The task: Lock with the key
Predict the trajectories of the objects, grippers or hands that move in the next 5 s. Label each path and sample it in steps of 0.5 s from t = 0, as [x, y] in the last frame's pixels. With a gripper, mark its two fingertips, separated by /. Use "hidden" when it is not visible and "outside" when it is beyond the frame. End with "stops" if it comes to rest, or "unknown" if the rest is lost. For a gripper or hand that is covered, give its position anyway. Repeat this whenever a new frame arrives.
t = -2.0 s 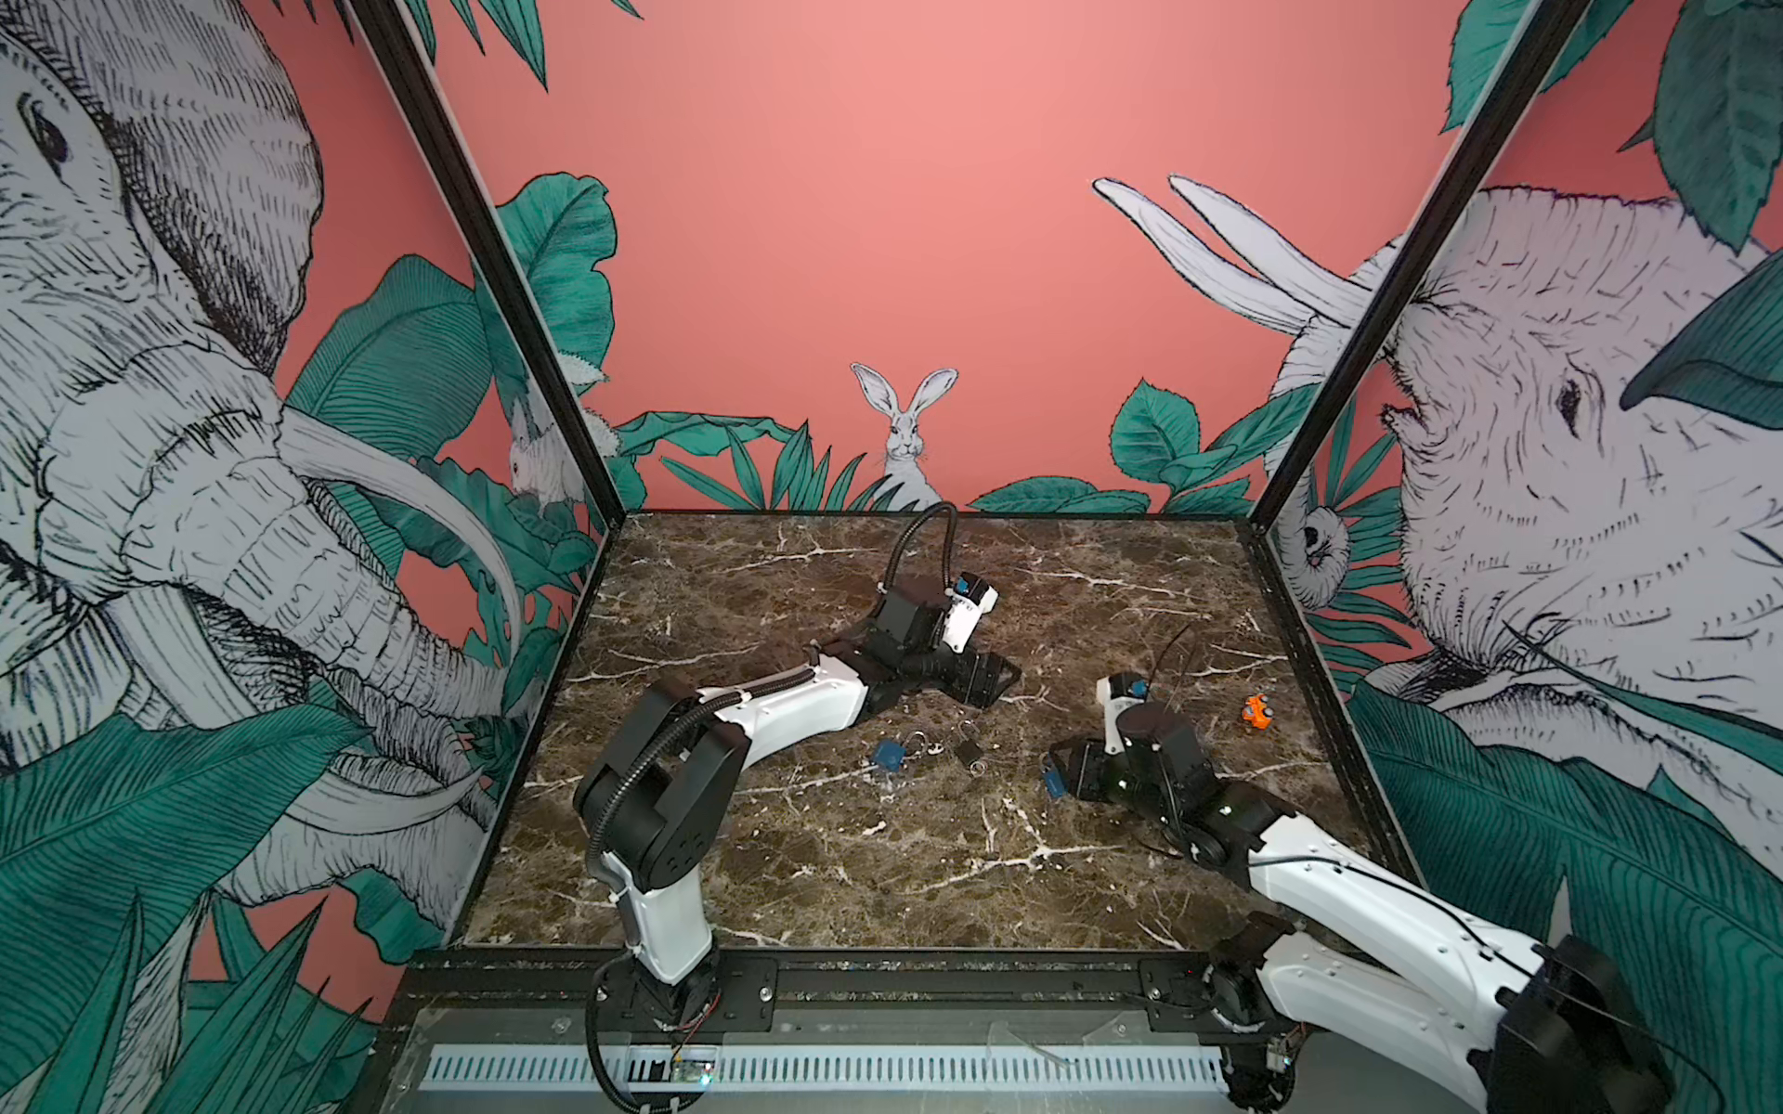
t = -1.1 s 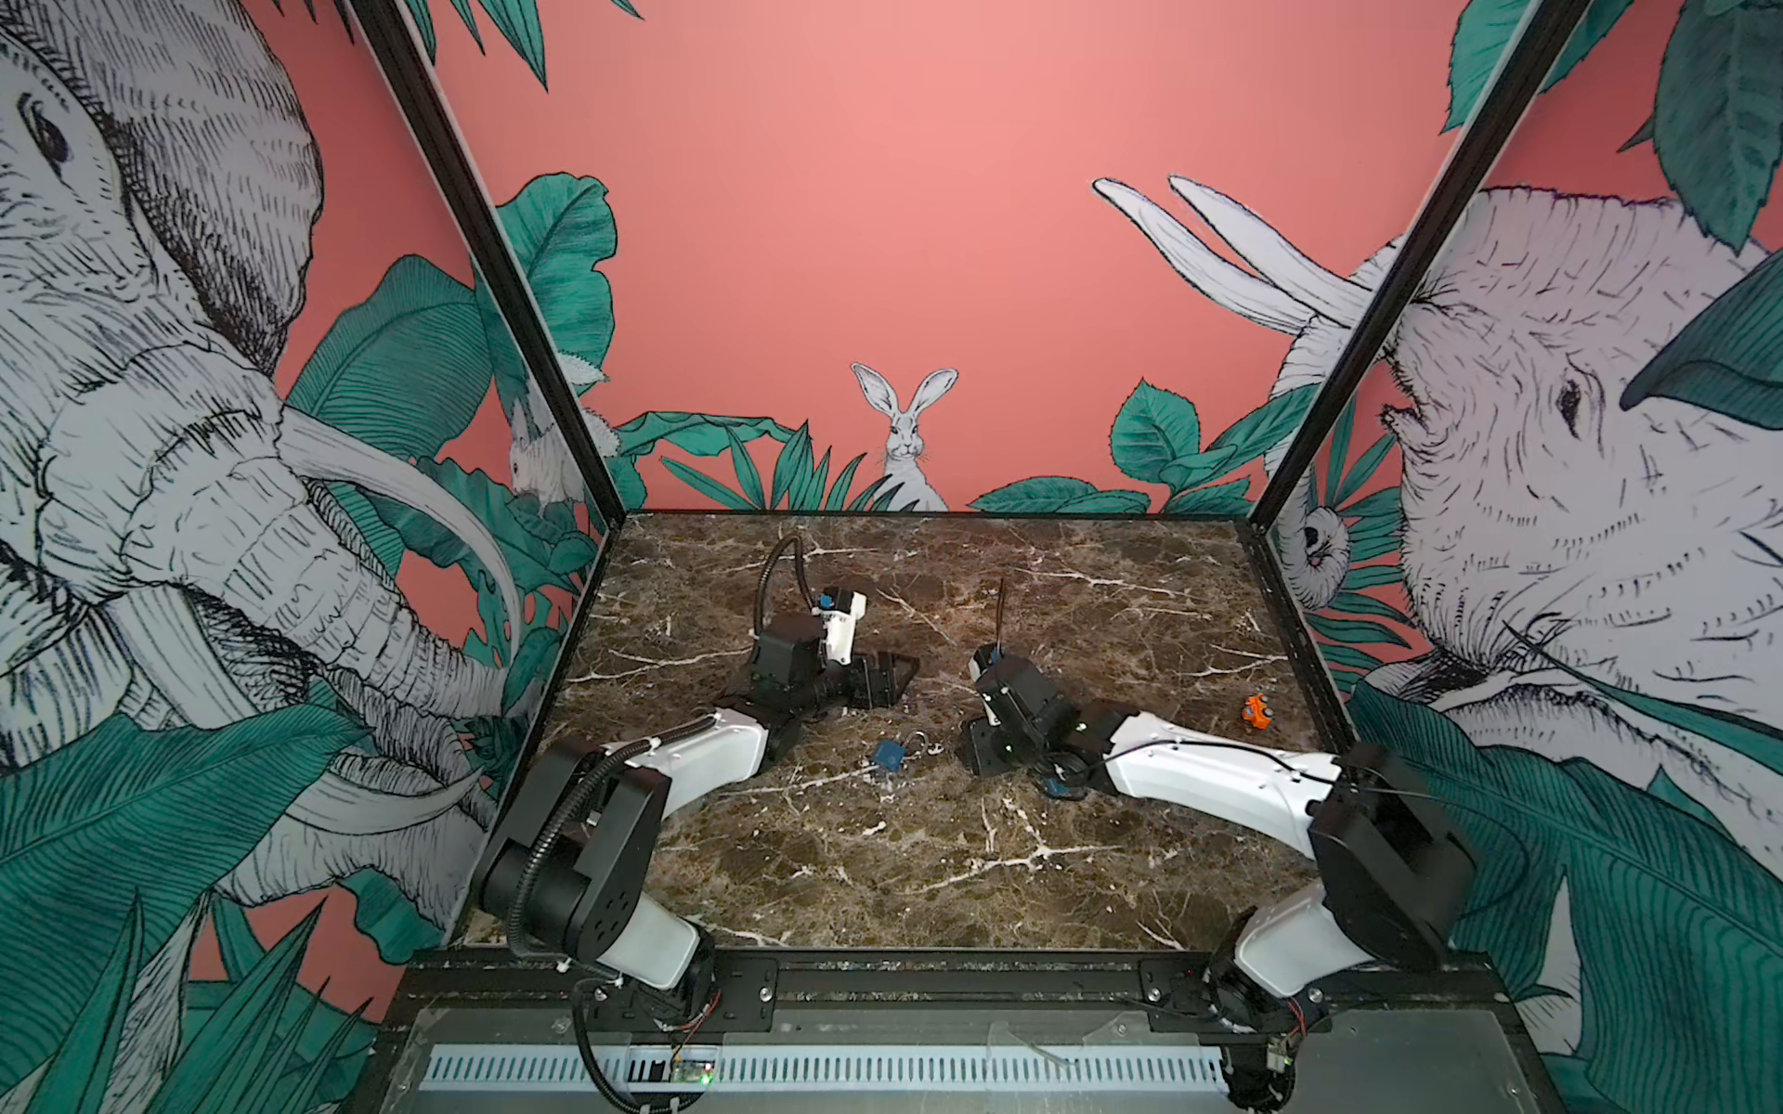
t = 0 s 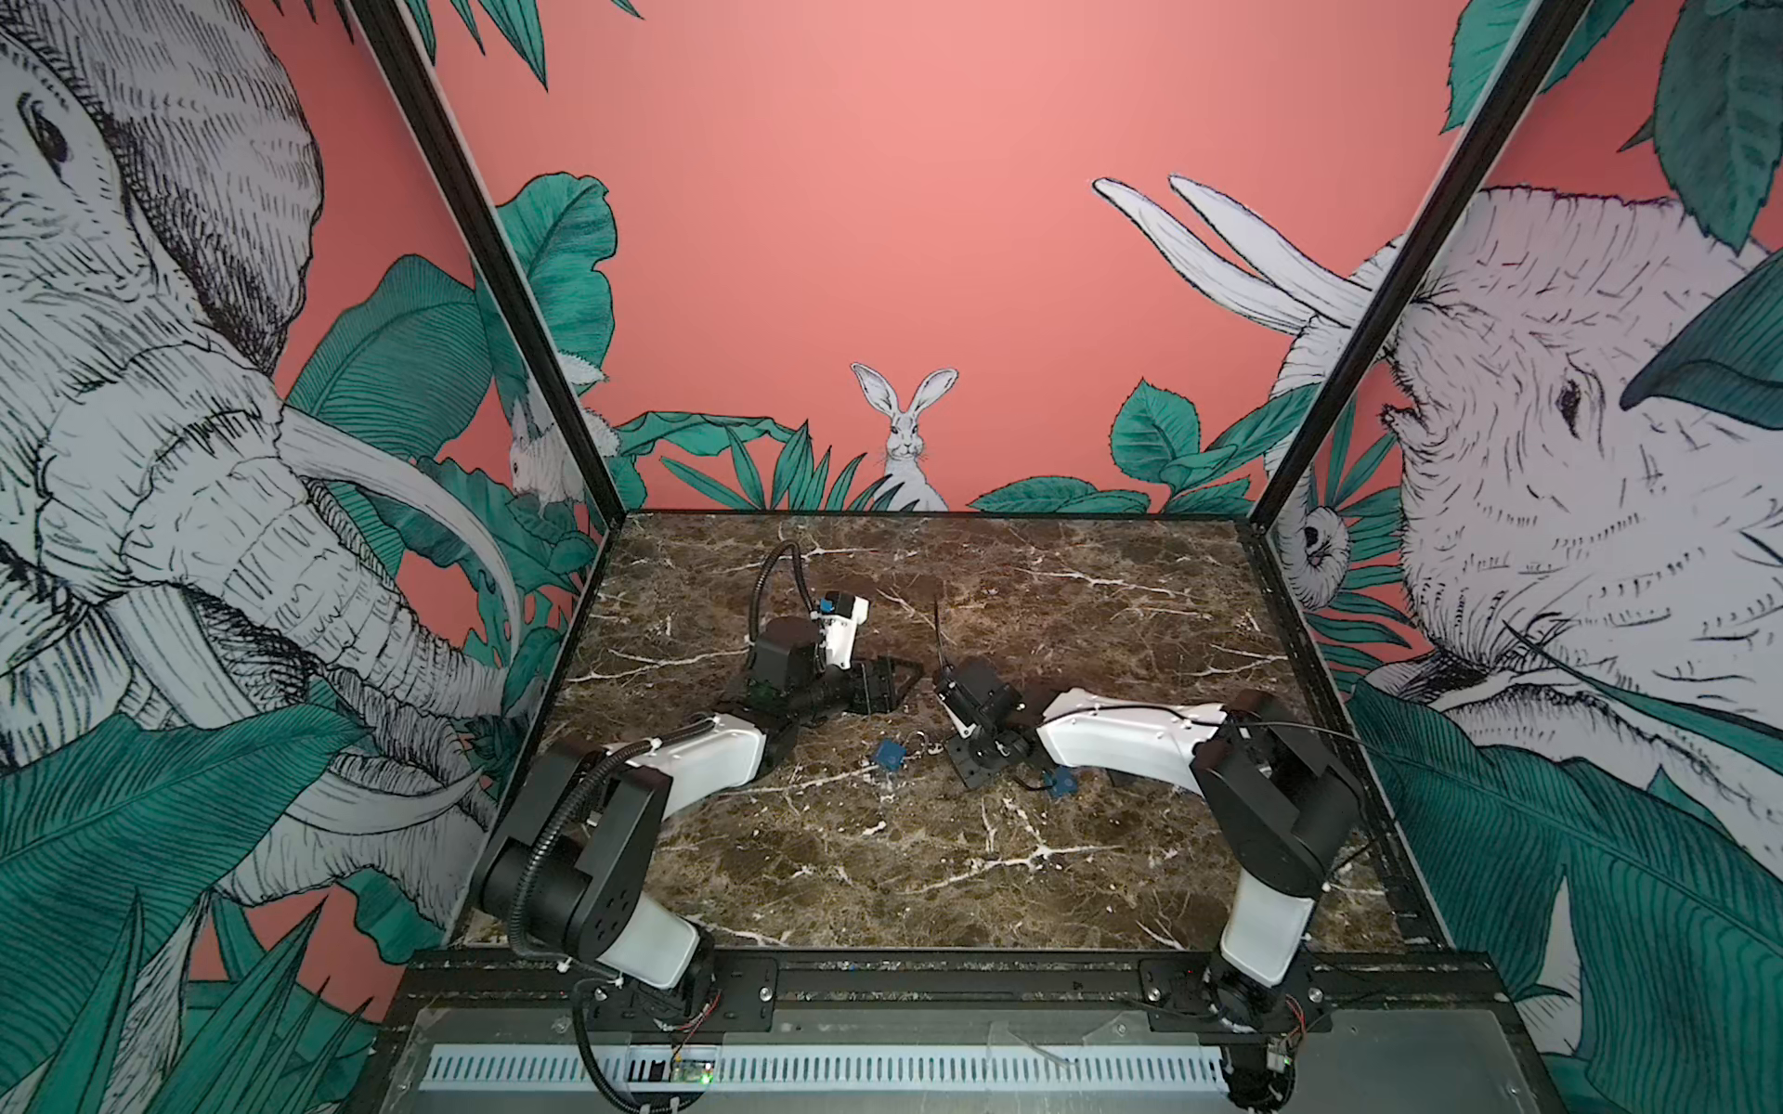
robot's left gripper: [885, 668]/[921, 670] [886, 669]/[922, 671] [888, 675]/[923, 676] [895, 682]/[926, 681] [937, 701]/[963, 701] [972, 729]/[991, 728] [988, 727]/[1002, 726] [999, 727]/[1006, 727] [1009, 723]/[1010, 723] [1005, 673]/[1006, 672] [1004, 648]/[1005, 647]
robot's right gripper: [954, 761]/[980, 747] [956, 761]/[977, 750] [956, 758]/[973, 750] [959, 764]/[973, 756] [974, 765]/[987, 755] [981, 760]/[995, 750] [984, 765]/[997, 754] [986, 766]/[999, 755] [988, 762]/[1008, 746] [1043, 691]/[1070, 675] [1052, 709]/[1074, 688]

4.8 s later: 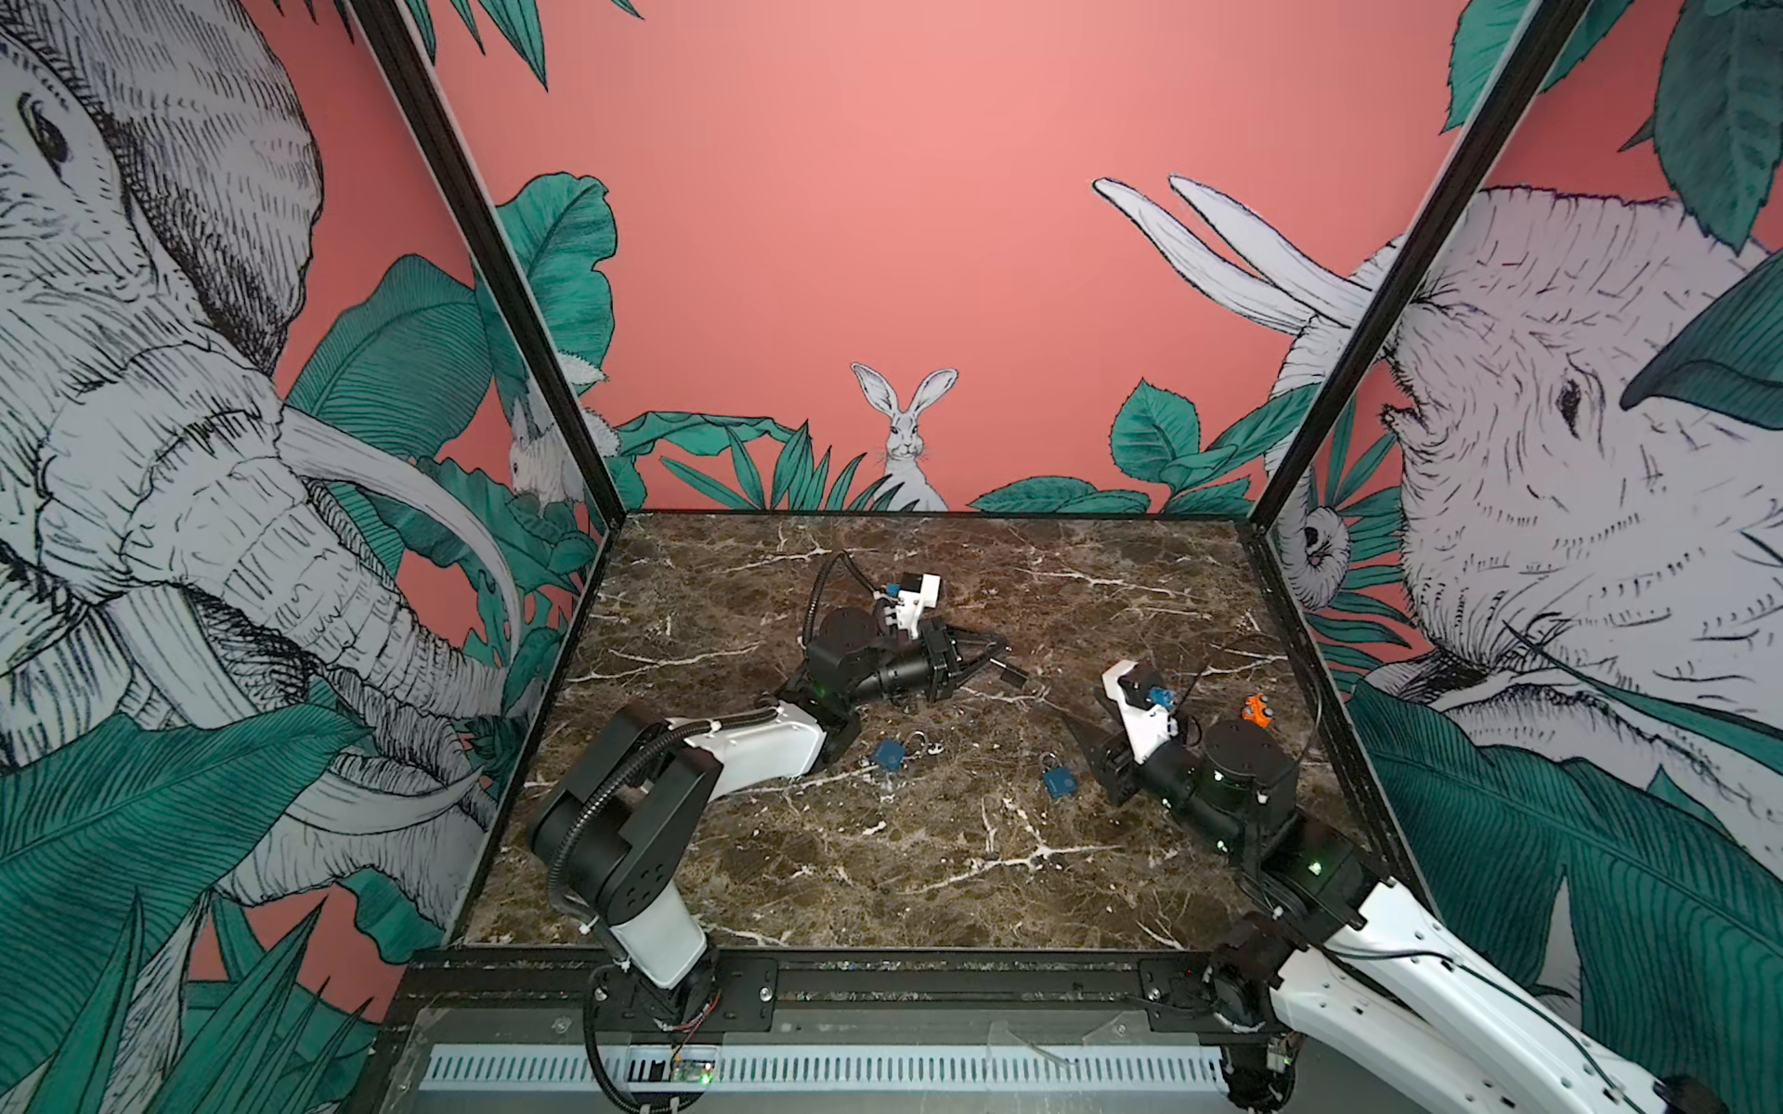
robot's left gripper: [1006, 645]/[1007, 644] [1004, 646]/[1005, 645] [1005, 649]/[1006, 648] [1004, 652]/[1004, 651] [1004, 652]/[1004, 651] [999, 664]/[1007, 644] [994, 635]/[1010, 647] [1017, 679]/[1022, 694] stops
robot's right gripper: [1062, 714]/[1087, 695] [1023, 714]/[1041, 694] [1008, 696]/[1023, 680] [1002, 689]/[1011, 679] [1000, 688]/[1005, 682] [1009, 679]/[1012, 676] [1031, 704]/[1032, 705] stops

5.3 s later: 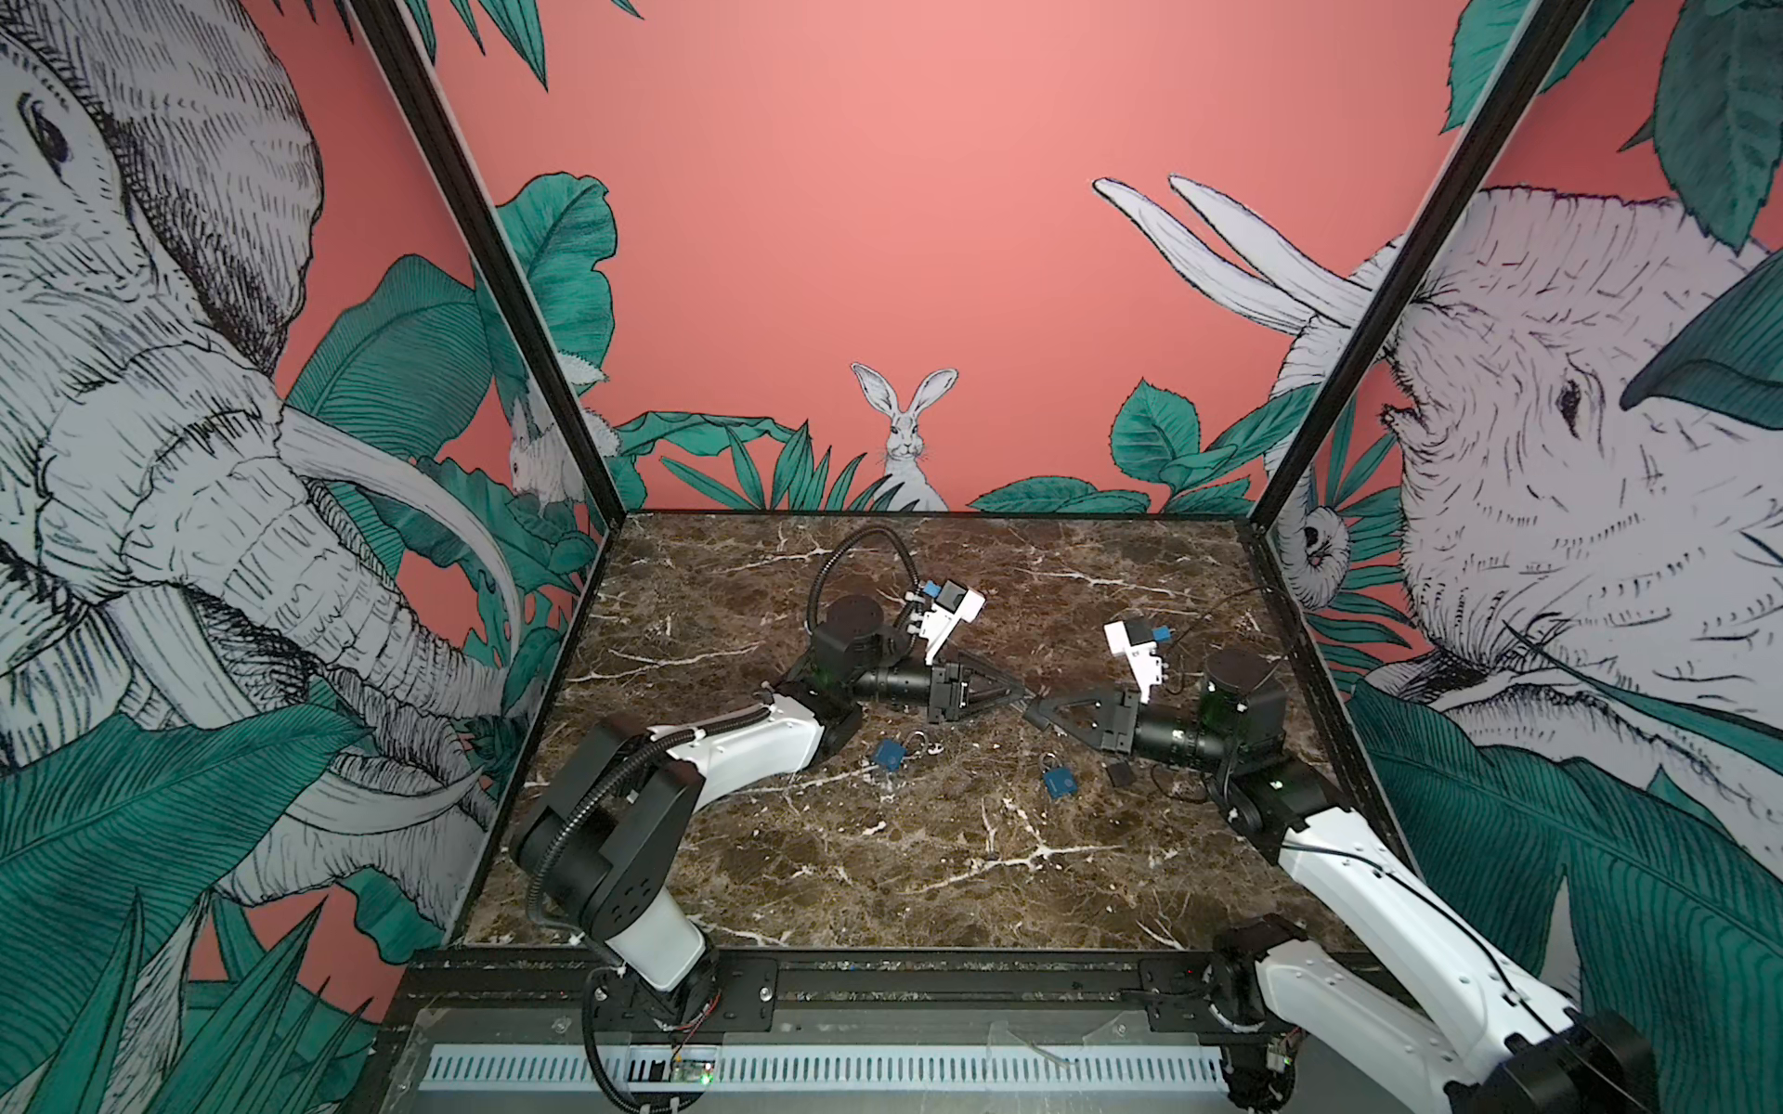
small black padlock: [1020, 699] [1025, 696] [1030, 695] [1035, 692] [1036, 686] [1035, 682] [1038, 680] [1049, 689] [1063, 706] [1077, 723] [1077, 722]
robot's left gripper: [1019, 688]/[1022, 695] [1021, 691]/[1022, 693] [1023, 692]/[1024, 692] [1032, 694]/[1032, 694] [1034, 687]/[1034, 687] [1035, 680]/[1036, 680] [1033, 677]/[1034, 678] [1039, 682]/[1041, 683] [1037, 679]/[1039, 679] [1057, 706]/[1057, 706] [1059, 706]/[1059, 706]
robot's right gripper: [1042, 708]/[1042, 709] [1046, 706]/[1047, 707] [1049, 704]/[1050, 704] [1052, 701]/[1052, 701] [1049, 691]/[1049, 692] [1043, 681]/[1043, 681] [1041, 678]/[1042, 679] [1043, 683]/[1044, 684] [1044, 677]/[1044, 678] [1052, 669]/[1053, 670] [1087, 685]/[1088, 685]

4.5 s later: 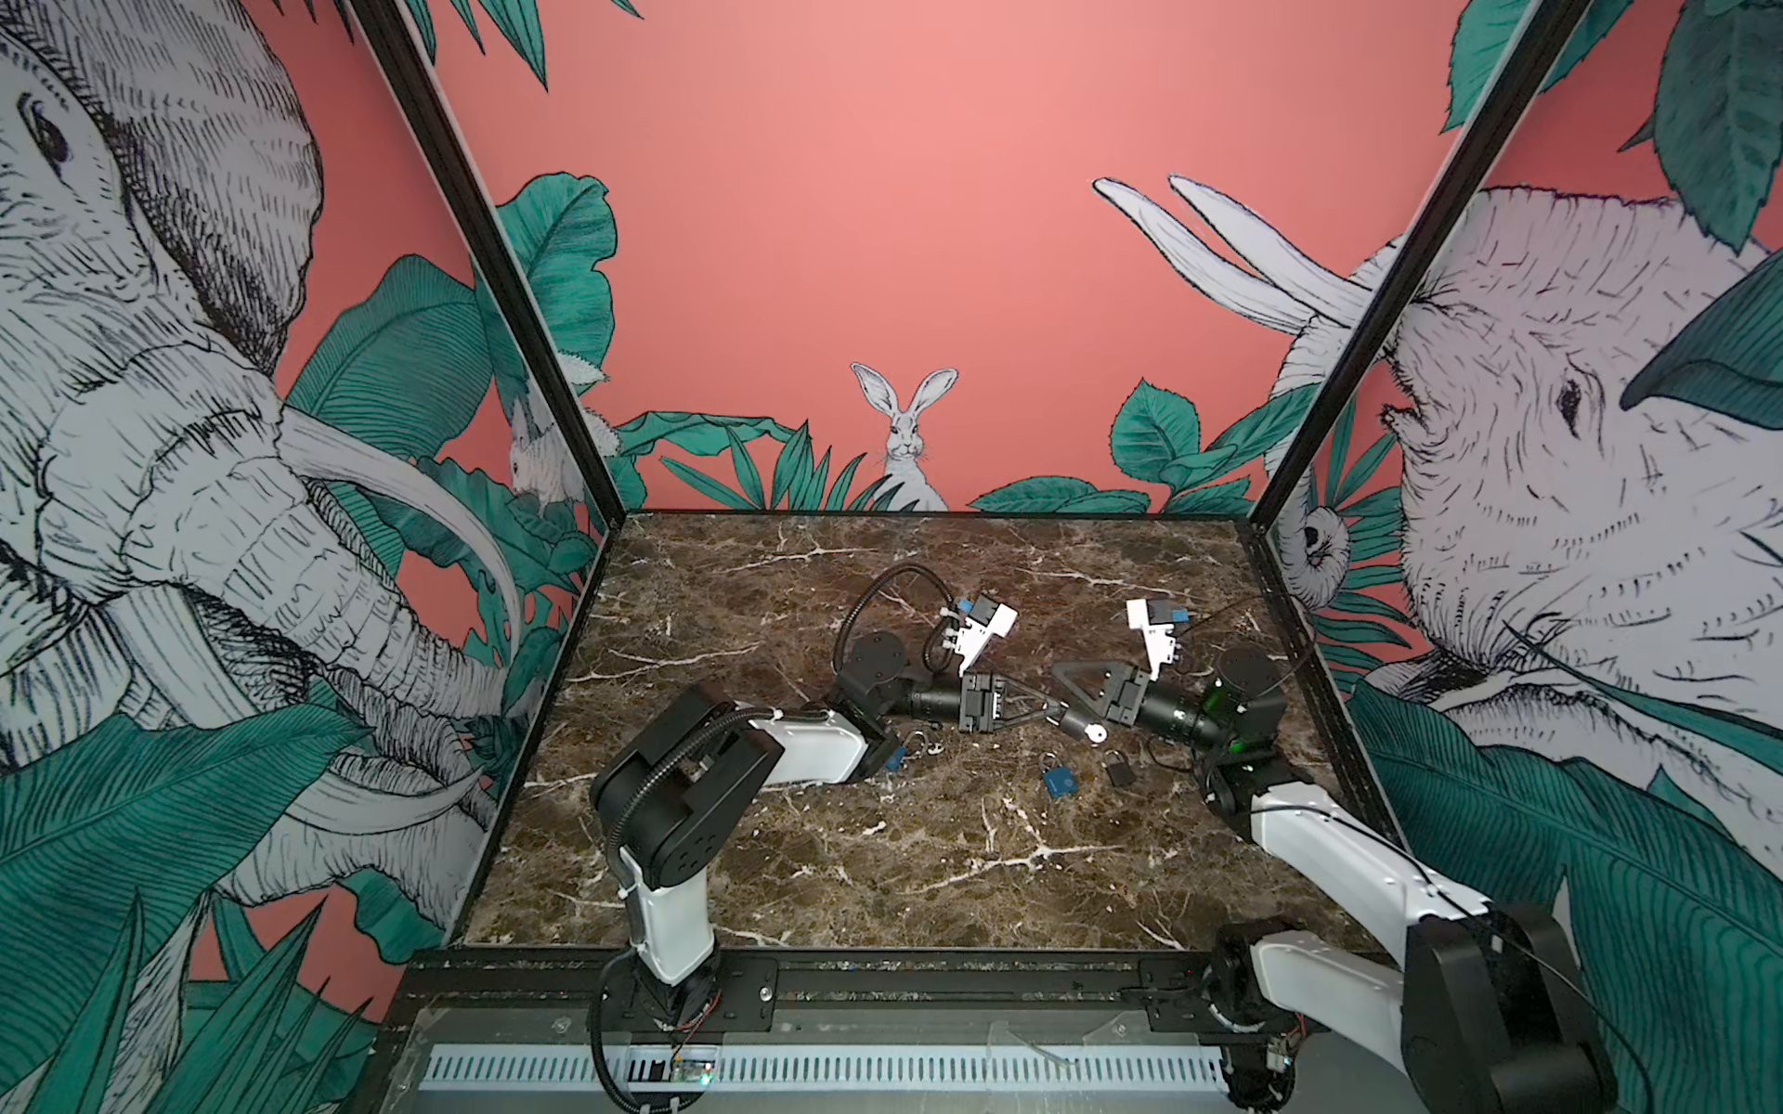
robot's right gripper: [1053, 670]/[1055, 672] [1089, 686]/[1091, 686] [1090, 712]/[1091, 712] stops

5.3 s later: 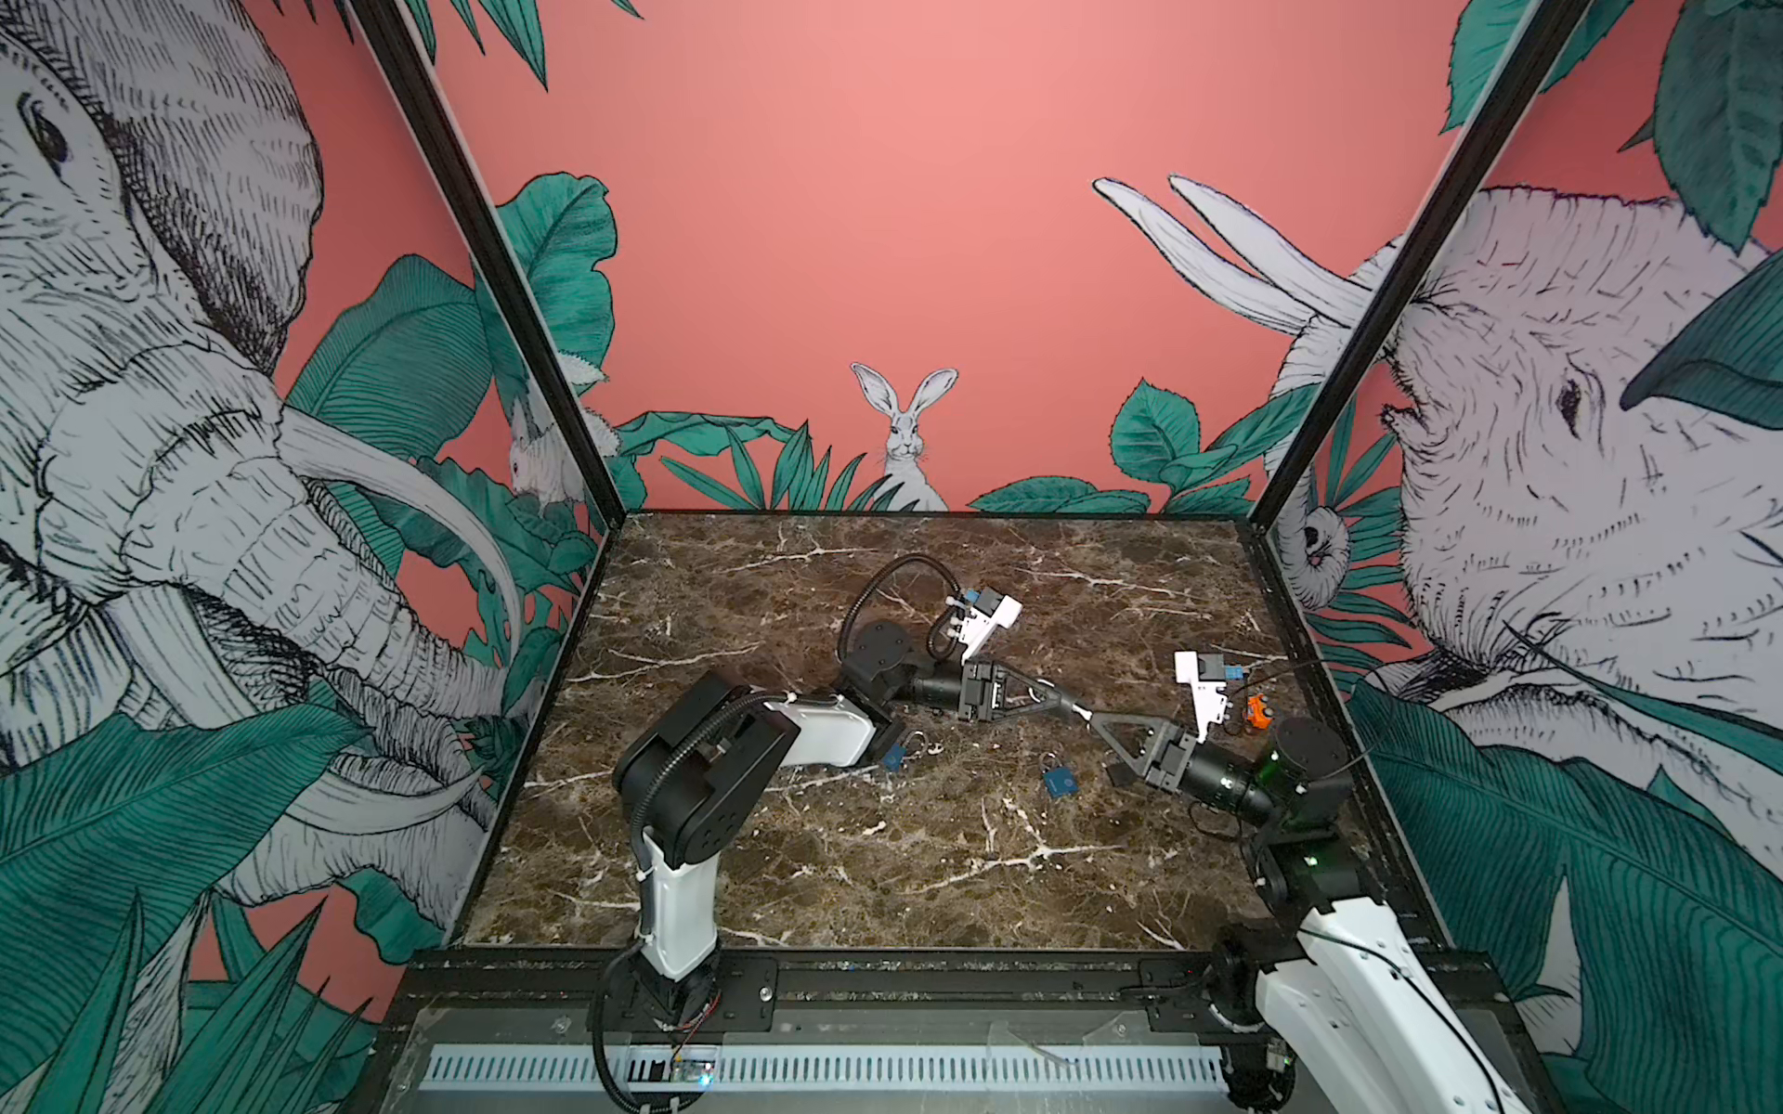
small black padlock: [1073, 710] [1035, 721] hidden hidden hidden [984, 777] stops
robot's left gripper: [1057, 698]/[1056, 698] [1030, 707]/[1034, 708] [986, 786]/[989, 789] [981, 790]/[984, 794] [984, 779]/[988, 784] [984, 761]/[993, 774] [975, 730]/[997, 758] [891, 671]/[941, 699] [866, 705]/[910, 723] [880, 733]/[921, 756] [877, 741]/[909, 761]
robot's right gripper: [1090, 721]/[1090, 721] [1098, 727]/[1098, 727] [1071, 746]/[1072, 746] [1038, 760]/[1038, 760] [1006, 758]/[1006, 758] [1004, 768]/[1004, 768] [1006, 755]/[1025, 761] [1021, 731]/[1042, 734] [1024, 747]/[1044, 749] stops

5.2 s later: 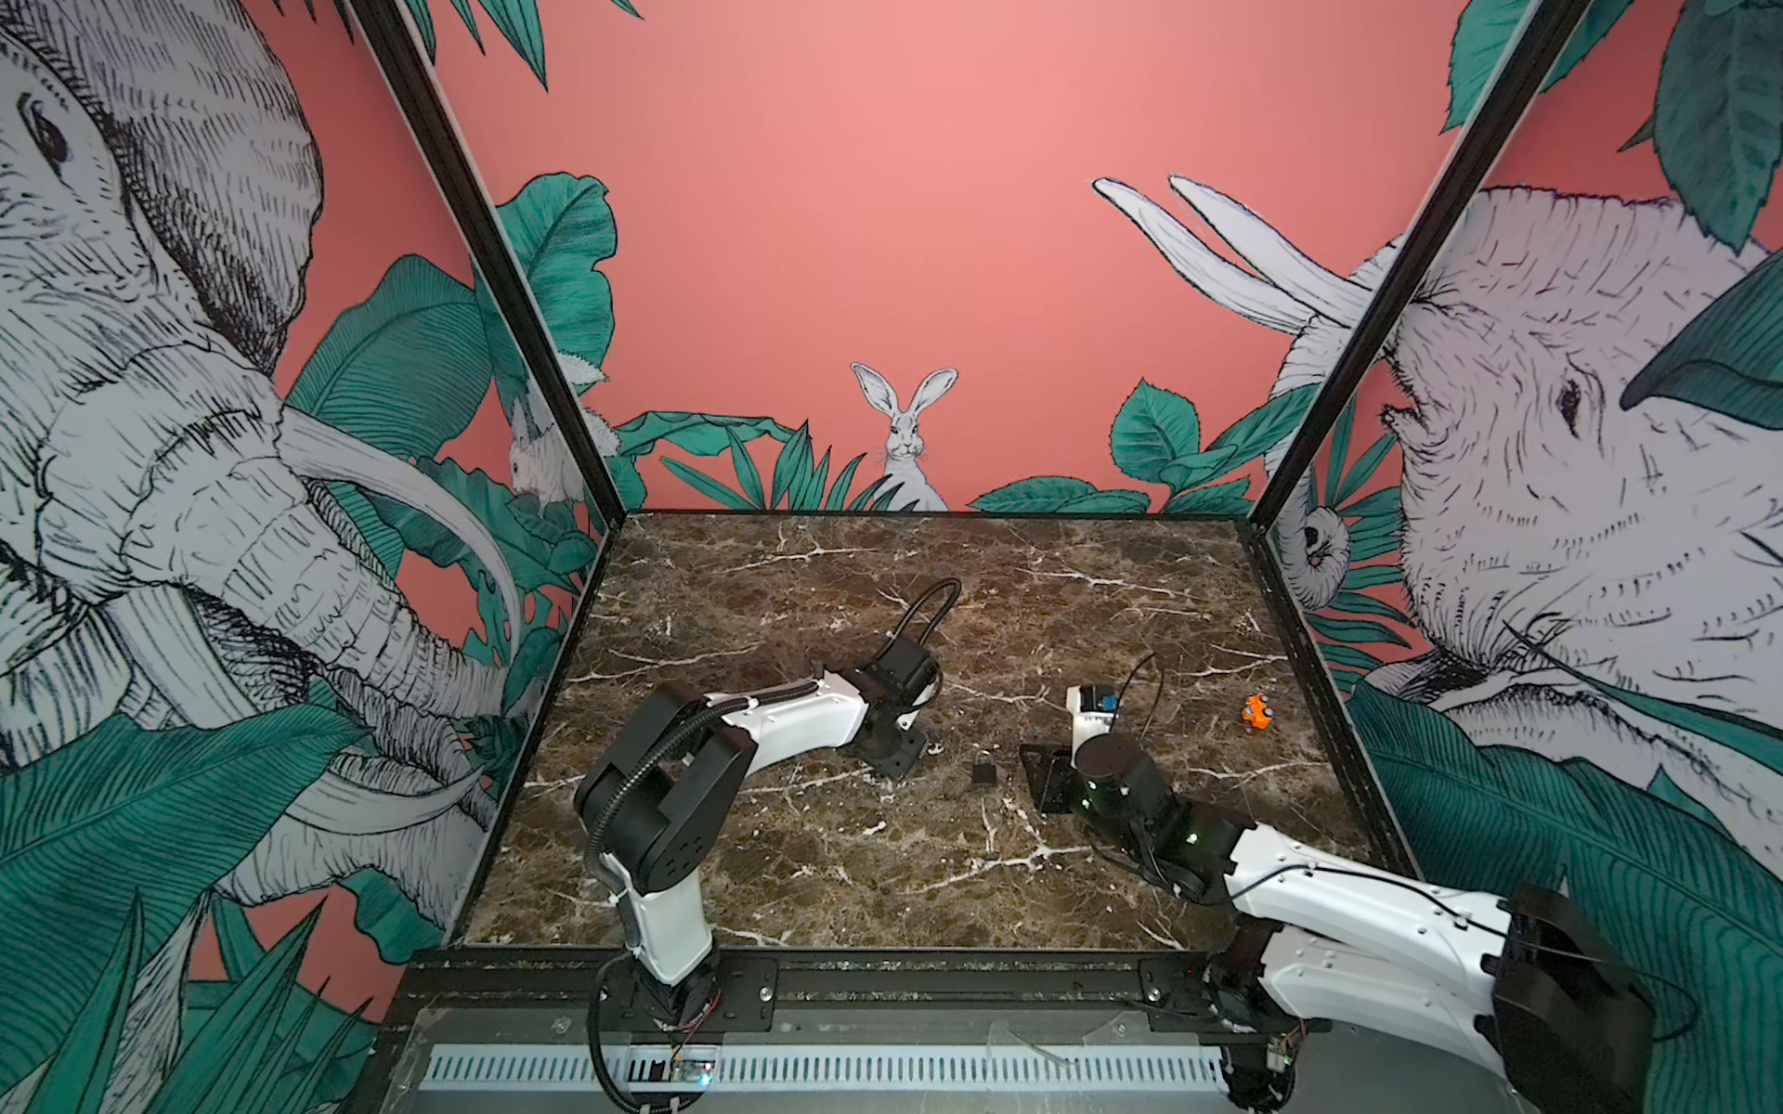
blue padlock: hidden hidden [958, 707] [1000, 721] [1006, 730] [1011, 738] [1008, 744] [1010, 748] [1022, 742] [1057, 732] [1061, 716]
robot's left gripper: [879, 748]/[906, 764] [883, 749]/[903, 761] [910, 712]/[930, 724] [988, 718]/[1001, 728] [995, 729]/[1007, 740] [1000, 737]/[1011, 748] [1001, 741]/[1012, 753] [998, 744]/[1009, 757] [999, 730]/[1015, 749] [986, 676]/[1003, 699] [1042, 715]/[1053, 739]
robot's right gripper: [1020, 747]/[1039, 749] [1020, 747]/[1039, 749] [1020, 722]/[1036, 719] [1051, 710]/[1067, 703] [1027, 729]/[1043, 725] [1025, 725]/[1036, 722] [1020, 724]/[1027, 723] [1018, 728]/[1018, 728] [1036, 720]/[1037, 720] [1071, 708]/[1071, 708] [1071, 691]/[1072, 692]

